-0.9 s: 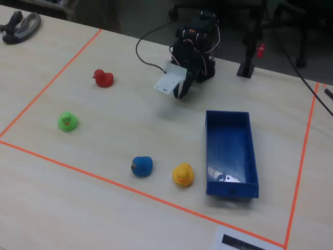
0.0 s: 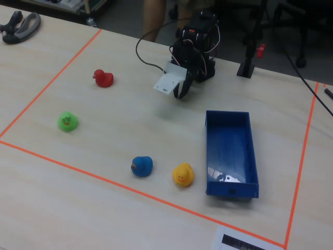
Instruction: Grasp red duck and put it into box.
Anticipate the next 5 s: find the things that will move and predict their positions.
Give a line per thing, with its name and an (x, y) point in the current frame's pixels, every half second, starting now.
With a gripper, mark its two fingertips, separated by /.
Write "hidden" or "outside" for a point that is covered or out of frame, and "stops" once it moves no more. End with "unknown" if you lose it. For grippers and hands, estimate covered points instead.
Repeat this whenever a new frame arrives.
gripper: (178, 98)/(178, 98) (178, 98)/(178, 98) (178, 98)/(178, 98) (178, 98)/(178, 98) (178, 98)/(178, 99) (165, 95)/(169, 97) (123, 59)/(127, 69) (93, 38)/(90, 49) (90, 56)/(87, 70) (97, 68)/(96, 84) (105, 73)/(104, 89)

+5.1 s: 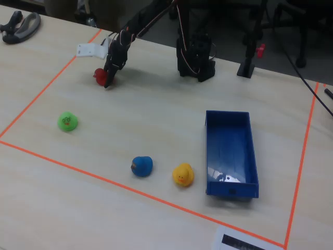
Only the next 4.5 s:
red rubber duck: (104, 78) (102, 74) (98, 58) (170, 76) (224, 108) (229, 135) stops
gripper: (105, 74)/(103, 89) (105, 75)/(104, 77) (100, 62)/(100, 64) (168, 80)/(170, 81) (222, 110)/(225, 111) (231, 124)/(246, 130) (190, 91)/(194, 92) (172, 86)/(172, 87) (178, 98)/(178, 98) (177, 98)/(177, 98)

